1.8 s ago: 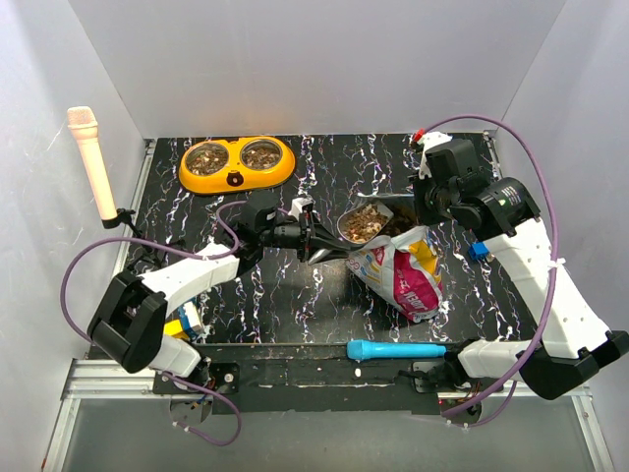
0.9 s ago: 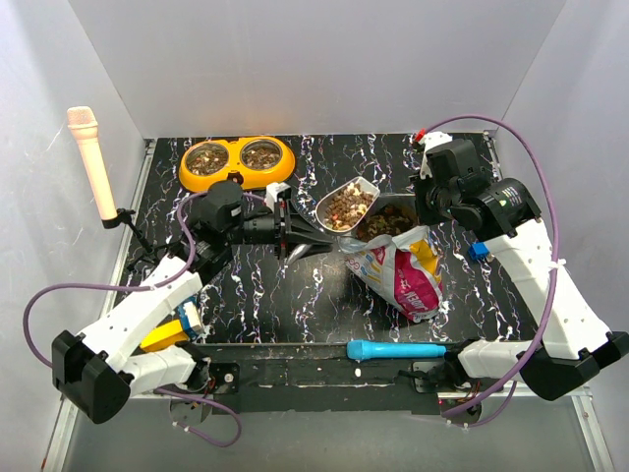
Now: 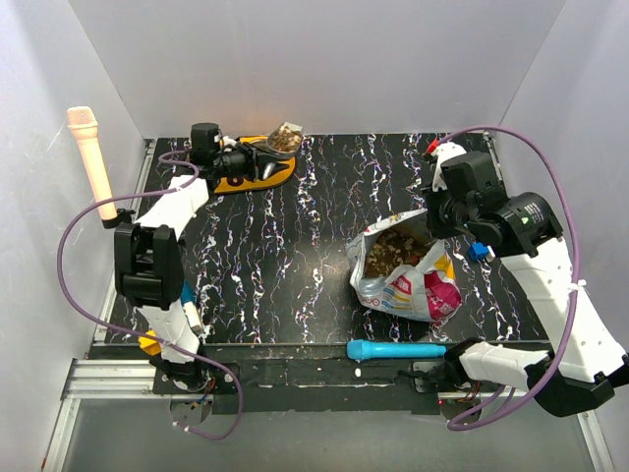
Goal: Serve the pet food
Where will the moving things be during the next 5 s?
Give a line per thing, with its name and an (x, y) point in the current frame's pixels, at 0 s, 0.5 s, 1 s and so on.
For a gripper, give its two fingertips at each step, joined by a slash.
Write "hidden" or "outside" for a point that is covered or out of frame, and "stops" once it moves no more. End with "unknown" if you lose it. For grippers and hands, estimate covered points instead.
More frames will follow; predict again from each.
metal scoop: (281, 145) (259, 156) (259, 157) (261, 157) (261, 157) (259, 157) (258, 157) (256, 158) stops
robot's left gripper: (289, 165)/(289, 159) (268, 172)/(268, 167) (265, 176)/(266, 171) (266, 177)/(268, 173) (266, 181)/(269, 178) (266, 185)/(269, 182) (261, 180)/(264, 177) (252, 184)/(256, 182) (253, 178)/(257, 177) (250, 185)/(255, 184) (246, 184)/(250, 183)

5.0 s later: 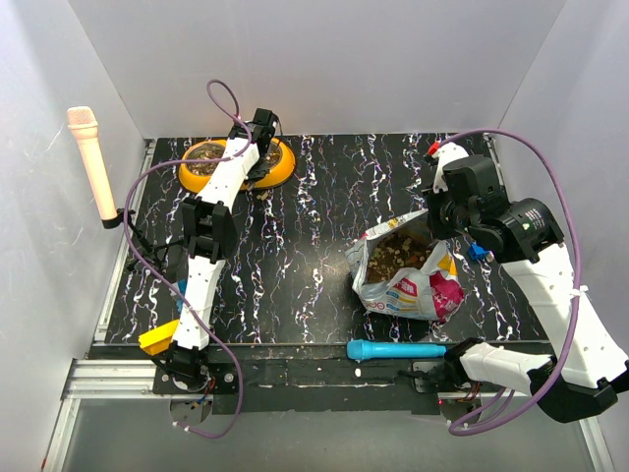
metal scoop: (257, 162) (263, 162) (255, 159) (249, 154) (256, 146) (269, 185) (283, 257) (286, 284) (283, 290) stops
colourful pet food bag: (404, 268) (404, 268) (404, 268) (404, 268) (404, 268) (404, 266) (403, 262) (402, 261) (396, 255) (393, 254) (391, 254)
robot's left gripper: (246, 184)/(250, 183) (247, 185)/(252, 184) (249, 185)/(254, 184) (244, 177)/(248, 175) (263, 179)/(266, 176) (275, 185)/(277, 182) (282, 289)/(286, 286) (282, 313)/(286, 310) (265, 329)/(285, 315) (283, 261)/(313, 251) (335, 249)/(360, 248)
robot's right gripper: (429, 220)/(431, 220) (429, 220)/(431, 220) (429, 221)/(431, 220) (429, 221)/(430, 220) (429, 221)/(430, 220) (424, 216)/(426, 216) (421, 212)/(423, 212) (420, 213)/(421, 212) (413, 205)/(414, 205) (404, 207)/(406, 207) (402, 210)/(404, 210)

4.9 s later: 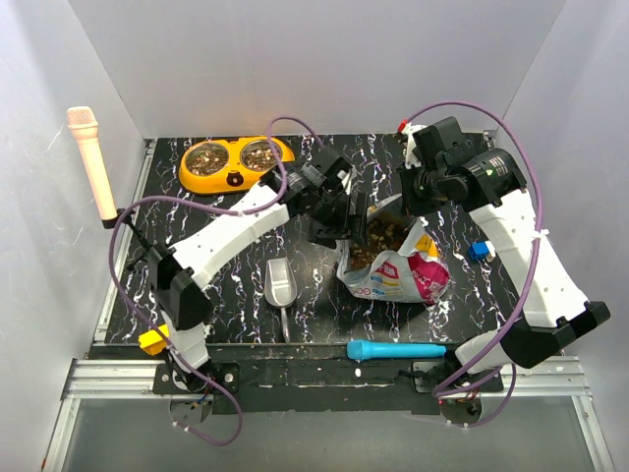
colourful pet food bag: (392, 254) (384, 253) (379, 249) (372, 246) (361, 239) (361, 237) (358, 236) (348, 236) stops
robot's left gripper: (336, 247)/(365, 246) (346, 228)/(348, 228) (338, 209)/(340, 208) (331, 199)/(333, 199) (323, 188)/(325, 187) (322, 187)/(324, 187) (320, 187)/(321, 186) (265, 167)/(285, 141) (286, 201)/(300, 160) (310, 209)/(320, 189) (316, 195)/(317, 193)
robot's right gripper: (402, 210)/(404, 210) (402, 213)/(406, 212) (384, 231)/(404, 224) (385, 239)/(410, 227) (404, 250)/(438, 238) (389, 229)/(414, 220) (403, 225)/(405, 225) (389, 239)/(390, 238) (386, 239)/(387, 238) (388, 237)/(390, 236) (400, 238)/(402, 237)

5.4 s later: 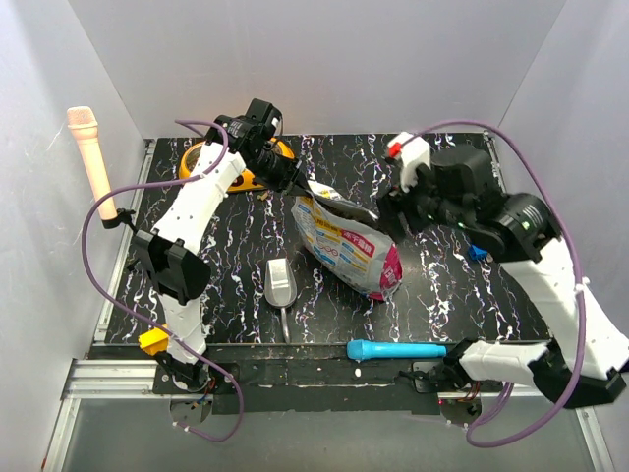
robot's left gripper: (310, 196)/(311, 194) (307, 197)/(308, 195) (307, 196)/(308, 195) (299, 205)/(311, 178) (319, 221)/(334, 190) (328, 212)/(331, 207) (328, 206)/(330, 204) (329, 204)/(330, 203) (322, 196)/(327, 185) (320, 182)/(321, 180) (306, 191)/(307, 189)
robot's right gripper: (375, 222)/(404, 197) (317, 216)/(340, 190) (331, 221)/(349, 199) (345, 219)/(346, 218) (344, 222)/(345, 220) (357, 228)/(366, 219) (366, 223)/(368, 222) (368, 228)/(375, 222) (377, 232)/(378, 231) (382, 233)/(383, 232) (361, 231)/(374, 218)

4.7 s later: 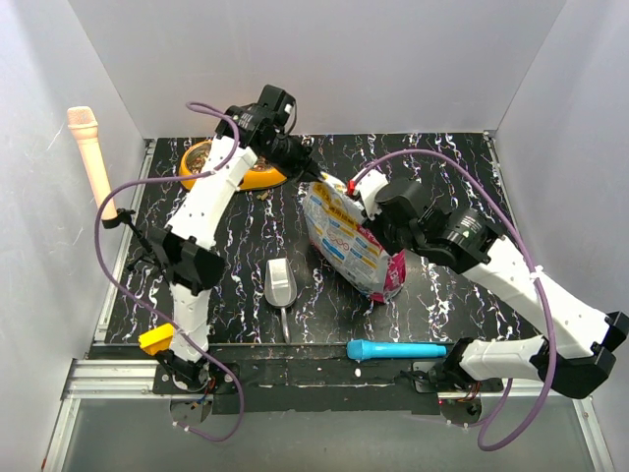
robot's left gripper: (320, 179)/(321, 178) (307, 187)/(307, 185) (307, 187)/(308, 185) (308, 187)/(309, 185) (308, 186)/(308, 185) (307, 186)/(308, 185) (307, 186)/(308, 185) (307, 186)/(308, 184) (308, 186)/(309, 185) (307, 187)/(308, 185) (295, 193)/(305, 164)
robot's right gripper: (380, 231)/(382, 230) (321, 211)/(345, 190) (310, 211)/(334, 189) (314, 212)/(337, 188) (317, 212)/(330, 198) (326, 211)/(329, 208) (337, 218)/(338, 216) (347, 225)/(349, 223) (359, 232)/(361, 231) (372, 240)/(373, 239) (367, 241)/(368, 239)

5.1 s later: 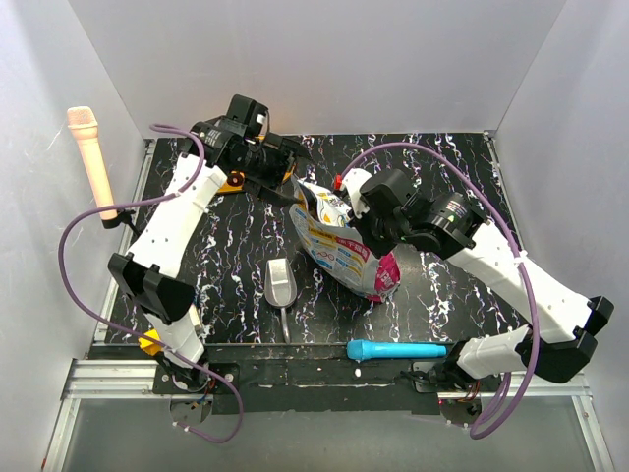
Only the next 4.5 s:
robot's left gripper: (302, 201)/(316, 167) (302, 213)/(323, 182) (302, 202)/(305, 198) (315, 183)/(317, 182) (290, 201)/(291, 200) (326, 186)/(328, 184) (309, 192)/(310, 191) (307, 194)/(308, 192) (301, 186)/(302, 185) (298, 190)/(299, 188)
robot's right gripper: (365, 241)/(367, 240) (364, 245)/(366, 244) (366, 247)/(367, 246) (391, 226)/(393, 225) (376, 235)/(378, 235) (400, 236)/(401, 235) (342, 241)/(367, 221) (333, 219)/(346, 209) (350, 219)/(352, 218) (345, 221)/(346, 220)

